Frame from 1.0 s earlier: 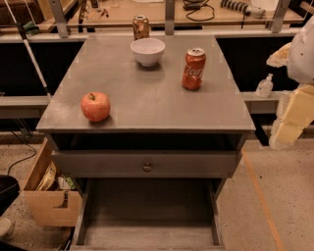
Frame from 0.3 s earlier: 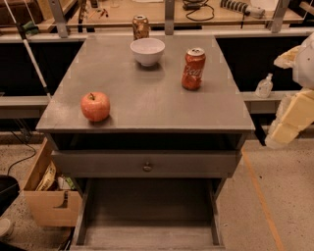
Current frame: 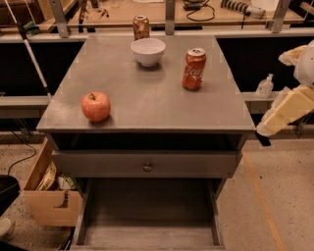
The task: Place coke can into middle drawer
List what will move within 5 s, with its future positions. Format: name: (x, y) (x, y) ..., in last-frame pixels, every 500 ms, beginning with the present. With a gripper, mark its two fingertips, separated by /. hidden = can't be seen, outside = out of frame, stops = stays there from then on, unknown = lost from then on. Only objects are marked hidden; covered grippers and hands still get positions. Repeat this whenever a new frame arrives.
red Coca-Cola can: (194, 69) (194, 69) (194, 69) (194, 69) (194, 69) (194, 69) (194, 69) (193, 68) (192, 66) (192, 65) (193, 60)
robot gripper: (261, 132)/(280, 58) (250, 102)/(282, 47) (237, 88)/(273, 46) (233, 86)/(268, 46) (216, 82)/(247, 46) (204, 76)/(230, 45) (196, 74)/(218, 46) (185, 69)/(202, 50) (181, 65)/(191, 53) (181, 64)/(190, 52) (181, 61)/(191, 48)

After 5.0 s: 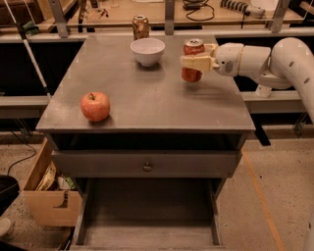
red Coca-Cola can: (193, 60) (199, 62) (208, 94) (220, 136) (234, 186) (223, 188) (198, 193) (165, 201) (138, 206) (137, 207) (134, 209)
robot gripper: (181, 61)/(191, 48) (185, 63)/(197, 46) (194, 97)/(206, 77) (206, 141)/(220, 118) (221, 192)/(236, 167) (210, 194)/(225, 169) (185, 203)/(197, 177) (153, 215)/(162, 188) (128, 221)/(134, 194) (128, 222)/(134, 195) (125, 222)/(131, 198)

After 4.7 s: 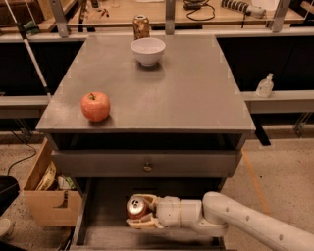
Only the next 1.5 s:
red Coca-Cola can: (137, 208) (133, 209) (131, 210) (130, 210)
robot gripper: (127, 222)/(133, 197) (124, 222)/(130, 199) (122, 222)/(128, 200) (121, 222)/(127, 200)

